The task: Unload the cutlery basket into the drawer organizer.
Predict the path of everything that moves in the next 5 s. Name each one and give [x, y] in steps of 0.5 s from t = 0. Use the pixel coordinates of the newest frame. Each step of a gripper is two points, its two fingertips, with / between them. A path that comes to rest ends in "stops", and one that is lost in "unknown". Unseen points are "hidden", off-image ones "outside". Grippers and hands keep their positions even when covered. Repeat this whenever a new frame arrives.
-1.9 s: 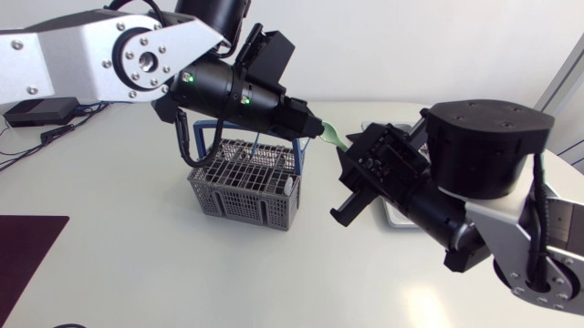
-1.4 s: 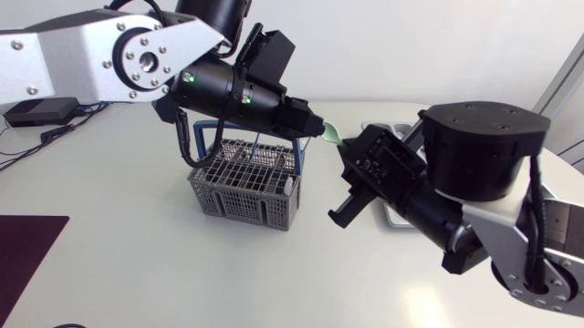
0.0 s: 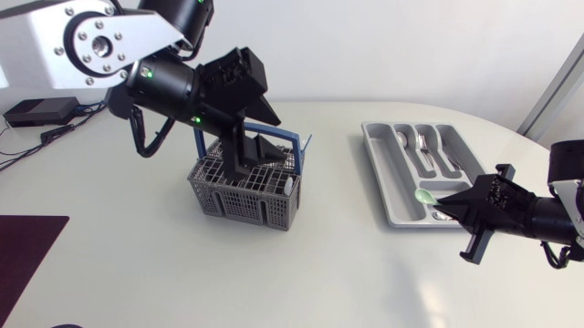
light green spoon: [442, 203] [458, 201] [458, 207] stops
robot's left gripper: [279, 130]/[285, 170] [292, 165]/[276, 207] [296, 190]/[272, 226] [301, 183]/[275, 214] [298, 176]/[273, 206] [284, 156]/[264, 191] [253, 148]/[246, 191] [243, 165]/[239, 208] [239, 169]/[237, 212] stops
robot's right gripper: [433, 207]/[434, 205] [455, 202]/[455, 200] [453, 210]/[453, 201] [448, 218]/[454, 186] [416, 216]/[432, 177] [354, 195]/[374, 173] [304, 188]/[327, 180] [286, 178]/[305, 174] [283, 184]/[295, 182] [285, 189]/[287, 188] [288, 177]/[288, 177]

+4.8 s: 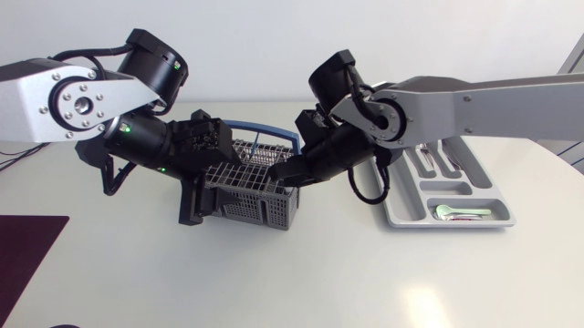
white spoon: [282, 193] [291, 178] [297, 167] [387, 139] [461, 185] [452, 209] [458, 212] stops
robot's left gripper: [241, 171]/[239, 213] [240, 173]/[238, 215] [242, 178]/[240, 220] [241, 178]/[239, 221] [238, 179]/[236, 220] [234, 181]/[232, 223] [229, 185]/[227, 228] [214, 176]/[215, 217] [198, 161]/[206, 190] [203, 174]/[207, 187] [203, 177]/[207, 187]
robot's right gripper: [286, 185]/[286, 185] [291, 165]/[291, 165] [301, 151]/[301, 151] [396, 121]/[396, 121] [458, 177]/[458, 177] [467, 197]/[467, 197] [443, 206]/[454, 201] [412, 184]/[439, 170] [327, 167]/[329, 166] [285, 174]/[285, 174] [284, 167]/[284, 167]

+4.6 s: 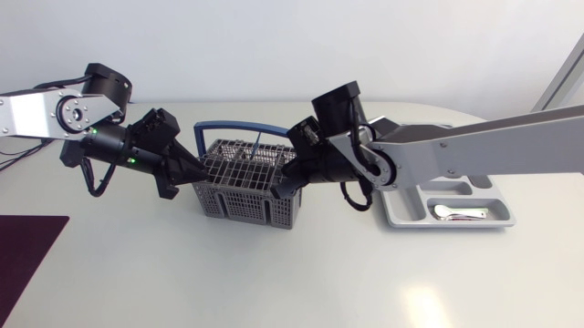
blue chopstick: hidden hidden hidden [297, 159] [292, 171] [278, 203] [253, 220] stops
blue chopstick: [255, 150] [255, 150] [255, 150] [255, 150] [254, 154] [258, 165] [261, 170] stops
robot's left gripper: [205, 174]/[209, 186] [197, 172]/[201, 183] [182, 192]/[186, 215] [195, 197]/[199, 220] [201, 191]/[207, 213] [203, 169]/[211, 187] [224, 154]/[231, 171] [217, 148]/[228, 168] [180, 145]/[193, 184] [223, 188]/[224, 244] [252, 203]/[252, 242]
robot's right gripper: [283, 172]/[283, 172] [287, 154]/[287, 154] [331, 145]/[332, 145] [304, 142]/[305, 142] [299, 160]/[299, 160] [291, 195]/[291, 195] [270, 221]/[270, 221] [284, 226]/[290, 222] [295, 227]/[311, 209] [300, 233]/[317, 212] [305, 235]/[321, 214]

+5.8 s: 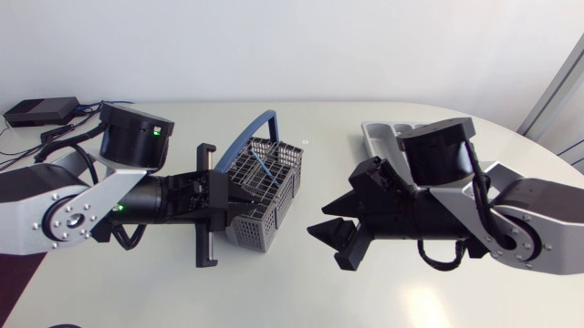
blue chopstick: [251, 216] [248, 209] [245, 202] [261, 206] [277, 191] [282, 187] [290, 190] [328, 175] [386, 146] [396, 163] [391, 183]
robot's left gripper: [259, 210]/[260, 216] [251, 204]/[251, 209] [250, 199]/[250, 204] [261, 197]/[262, 202] [284, 174]/[284, 179] [289, 166]/[290, 171] [293, 147]/[296, 167] [240, 48]/[265, 78] [223, 80]/[249, 114] [196, 95]/[221, 136] [186, 111]/[211, 154]
robot's right gripper: [306, 232]/[323, 212] [307, 227]/[324, 206] [304, 237]/[320, 207] [290, 237]/[306, 201] [275, 241]/[290, 207] [281, 219]/[284, 212] [287, 212]/[287, 211] [346, 200]/[347, 199] [386, 169]/[386, 169] [398, 183]/[398, 183] [393, 186]/[408, 183]

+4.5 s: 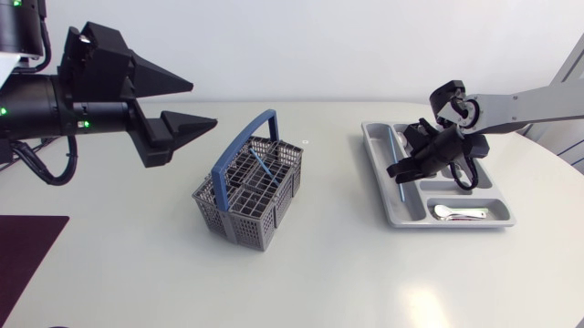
blue chopstick: [396, 163] [391, 183] stops
blue chopstick: [265, 169] [265, 169] [265, 169] [265, 169] [265, 169] [265, 169] [265, 169] [260, 160] [255, 151] [306, 155] [358, 159]
robot's left gripper: [196, 95]/[221, 136] [186, 111]/[211, 154] [180, 130]/[203, 175] [186, 155]/[202, 204] [183, 163]/[196, 213] [186, 167]/[197, 216] [185, 167]/[196, 216] [186, 171]/[197, 219] stops
robot's right gripper: [398, 183]/[398, 183] [393, 186]/[408, 183] [318, 171]/[339, 152] [278, 184]/[294, 156] [260, 187]/[273, 158] [257, 176]/[264, 159] [256, 167]/[257, 165] [257, 162]/[257, 161] [242, 145]/[243, 144] [293, 104]/[294, 103] [391, 107]/[392, 106]

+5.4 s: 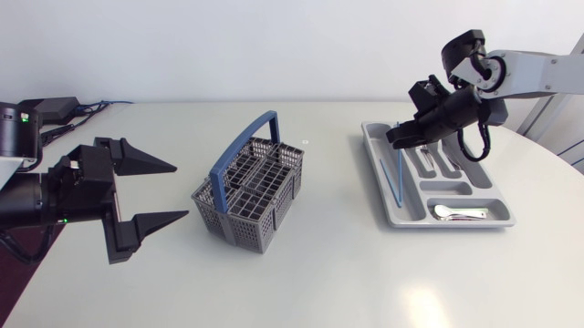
grey cutlery basket with blue handle: [247, 189] [247, 189] [247, 189] [247, 189] [248, 189] [254, 190] [260, 192] [262, 190] [269, 187] [270, 184] [269, 181]
blue chopstick: [400, 162] [394, 171] [389, 180] stops
robot's left gripper: [179, 176]/[191, 225] [179, 177]/[190, 226] [177, 186]/[186, 235] [191, 221]/[193, 251] [208, 238]/[208, 244] [204, 219]/[205, 224] [208, 198]/[209, 202] [213, 191]/[214, 195] [224, 185]/[225, 189] [225, 178]/[226, 182] [227, 177]/[228, 180]
robot's right gripper: [394, 149]/[395, 149] [388, 157]/[392, 157] [373, 142]/[398, 137] [330, 130]/[335, 128] [302, 152]/[303, 152] [303, 166]/[303, 166] [299, 180]/[299, 180] [327, 164]/[327, 164] [328, 182]/[328, 182] stops

